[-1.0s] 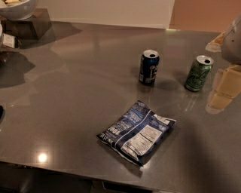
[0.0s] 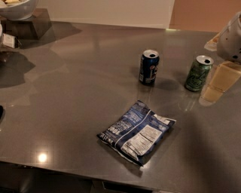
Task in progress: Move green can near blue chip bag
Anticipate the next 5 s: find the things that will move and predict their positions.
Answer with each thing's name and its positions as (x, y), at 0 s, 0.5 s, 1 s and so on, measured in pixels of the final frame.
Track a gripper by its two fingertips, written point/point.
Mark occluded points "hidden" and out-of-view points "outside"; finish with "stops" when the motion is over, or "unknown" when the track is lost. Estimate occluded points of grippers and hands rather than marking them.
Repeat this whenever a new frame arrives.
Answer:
green can: (198, 74) (198, 74) (198, 74) (198, 74) (198, 74) (198, 74) (198, 74) (196, 74) (192, 76) (188, 83) (184, 90)
robot gripper: (205, 103)/(206, 47) (202, 92)/(204, 52) (199, 81)/(203, 57) (198, 75)/(203, 61) (198, 77)/(204, 63) (198, 78)/(202, 65) (197, 77)/(199, 67) (195, 76)/(197, 67) (192, 78)/(194, 68) (188, 86)/(190, 75) (185, 94)/(186, 80)

